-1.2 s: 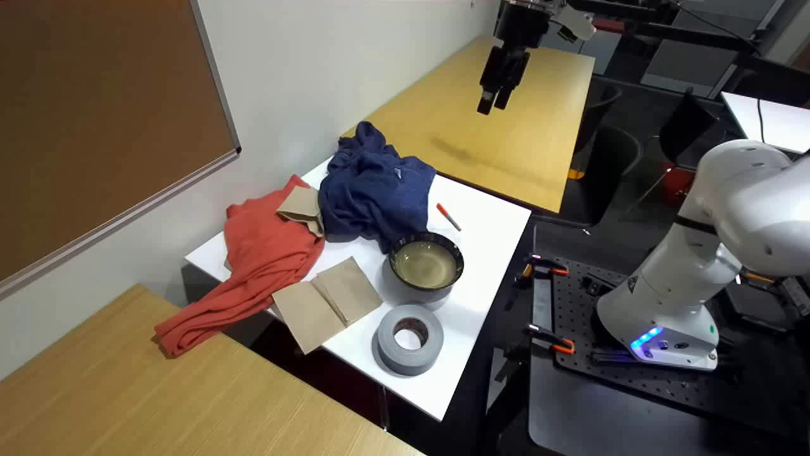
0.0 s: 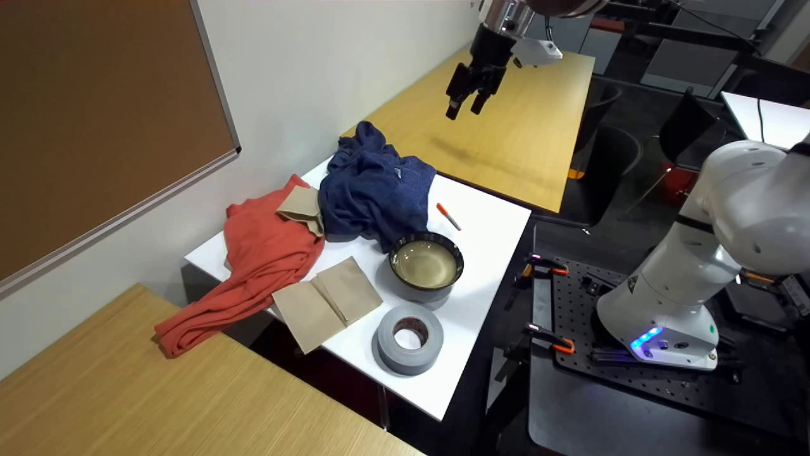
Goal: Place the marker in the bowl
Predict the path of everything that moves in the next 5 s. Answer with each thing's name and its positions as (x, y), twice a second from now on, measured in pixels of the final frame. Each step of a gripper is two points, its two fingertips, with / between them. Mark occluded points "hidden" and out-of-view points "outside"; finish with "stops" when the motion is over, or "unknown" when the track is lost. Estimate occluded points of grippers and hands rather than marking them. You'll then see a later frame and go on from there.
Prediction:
gripper: (473, 112)/(451, 117) (464, 130)/(440, 136) (464, 149)/(440, 157) (466, 161)/(442, 169) (466, 163)/(443, 172) (465, 188)/(442, 196) (461, 198)/(438, 206) (458, 199)/(435, 206) (457, 204)/(435, 210) (452, 210)/(437, 215) (444, 210)/(440, 211)

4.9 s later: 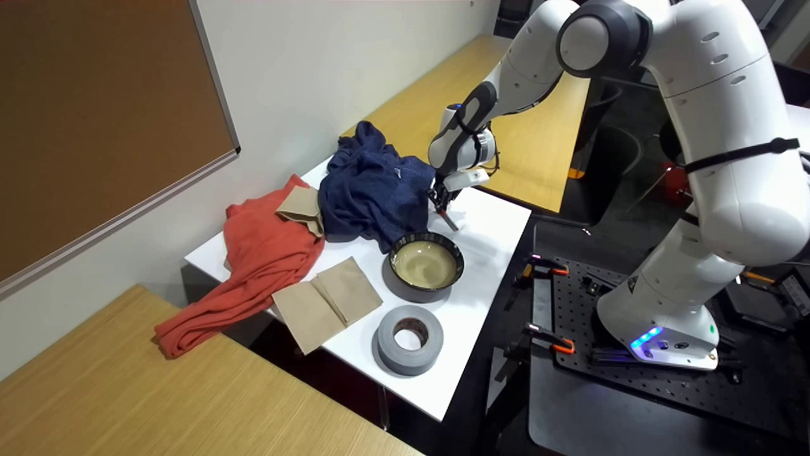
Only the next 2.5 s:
gray marker with orange cap: (445, 217) (450, 218) (455, 218) (456, 222) (439, 235) (428, 243)
gripper: (444, 210)/(440, 211) (447, 200)/(443, 201) (452, 195)/(448, 197) (445, 215)/(442, 217) (423, 230)/(422, 233) (416, 239)/(415, 244)

